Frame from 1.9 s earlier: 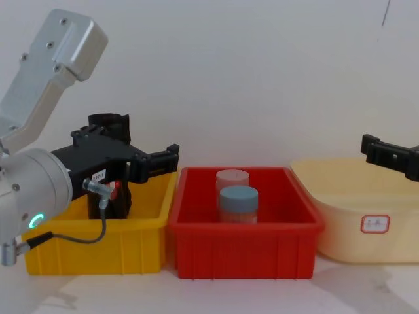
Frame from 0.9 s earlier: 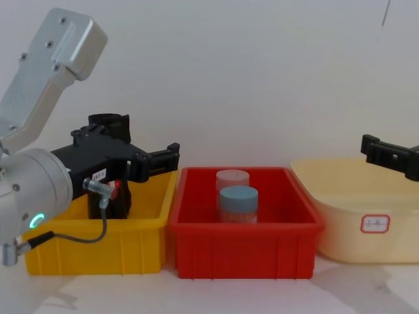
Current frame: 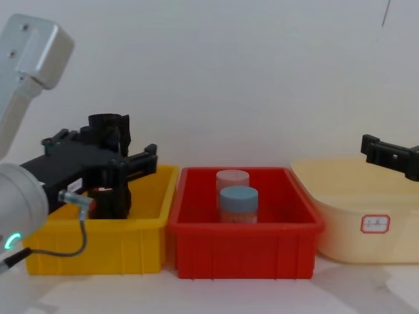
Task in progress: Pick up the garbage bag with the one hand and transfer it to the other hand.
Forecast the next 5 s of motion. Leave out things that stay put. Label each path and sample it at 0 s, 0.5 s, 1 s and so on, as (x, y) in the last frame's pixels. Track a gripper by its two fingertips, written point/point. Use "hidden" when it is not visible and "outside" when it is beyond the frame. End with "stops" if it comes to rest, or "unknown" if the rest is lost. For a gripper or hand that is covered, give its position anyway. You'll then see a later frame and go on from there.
black garbage bag roll with red label: (105, 184) (105, 184) (105, 184) (105, 184) (105, 184) (105, 184) (109, 184) (116, 151) (144, 96) (193, 62) (247, 58)
left gripper: (153, 160)/(88, 135) (108, 162)/(41, 137) (101, 173)/(38, 156) (109, 176)/(50, 160) (116, 175)/(61, 162) (128, 169)/(80, 160) (130, 166)/(105, 157) (136, 132)/(111, 124) (164, 75)/(139, 70) (214, 37)/(190, 35) (269, 30)/(245, 29)
right gripper: (366, 145)/(418, 136) (366, 145)/(418, 136) (366, 145)/(418, 136) (366, 145)/(418, 136) (366, 145)/(418, 136) (366, 145)/(418, 136) (366, 145)/(418, 136) (366, 145)/(418, 136) (363, 142)/(418, 133) (344, 129)/(404, 120) (315, 124)/(373, 112)

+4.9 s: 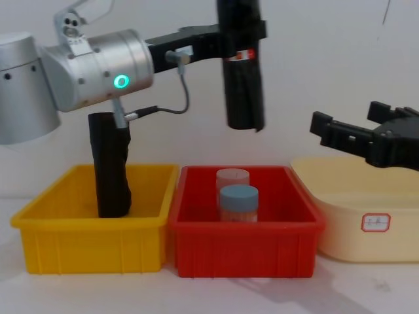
black garbage bag roll with red label: (242, 58) (271, 61) (301, 65) (330, 69) (335, 71) (338, 71) (344, 70) (357, 69) (376, 79) (392, 173) (413, 204)
left gripper: (263, 29)/(239, 29) (293, 33)/(269, 32) (324, 36)/(299, 35) (355, 39)/(329, 38) (360, 41)/(334, 40) (363, 41)/(338, 40) (367, 36)/(335, 37) (359, 29)/(326, 33) (326, 24)/(292, 31) (266, 23)/(228, 31) (232, 23)/(192, 31)
right gripper: (316, 124)/(373, 112) (315, 126)/(372, 114) (315, 128)/(371, 117) (314, 130)/(369, 119) (311, 128)/(363, 118) (321, 129)/(351, 120) (328, 127)/(352, 120) (341, 124)/(364, 118) (361, 129)/(383, 123) (365, 143)/(413, 137) (359, 144)/(414, 137)

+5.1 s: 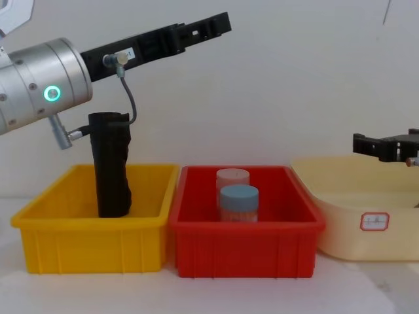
toothpick jar with blue lid: (238, 215) (238, 215) (238, 215) (238, 215) (238, 215) (238, 215) (238, 215) (239, 215) (243, 213) (247, 211) (260, 186)
left gripper: (227, 23)/(187, 31) (221, 23)/(181, 31) (217, 22)/(177, 31) stops
right gripper: (357, 143)/(412, 137) (324, 143)/(377, 133) (291, 147)/(340, 132) (250, 164)/(298, 147) (210, 181)/(255, 161) (213, 186)/(257, 167) (216, 192)/(259, 174) (219, 198)/(260, 181) (226, 201)/(258, 187) (232, 204)/(257, 194) (245, 177)/(266, 172)

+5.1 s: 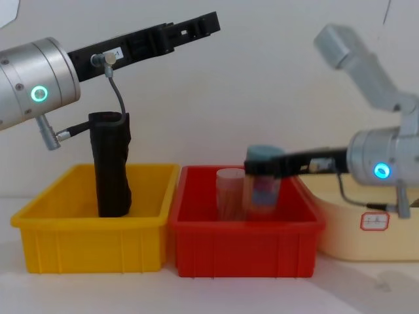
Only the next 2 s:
toothpick jar with blue lid: (263, 179) (303, 121) (342, 121) (360, 161) (369, 186)
right gripper: (248, 168)/(269, 164) (289, 108)/(310, 106) (327, 111)/(348, 109) (342, 155)/(364, 149) (347, 172)/(384, 161)

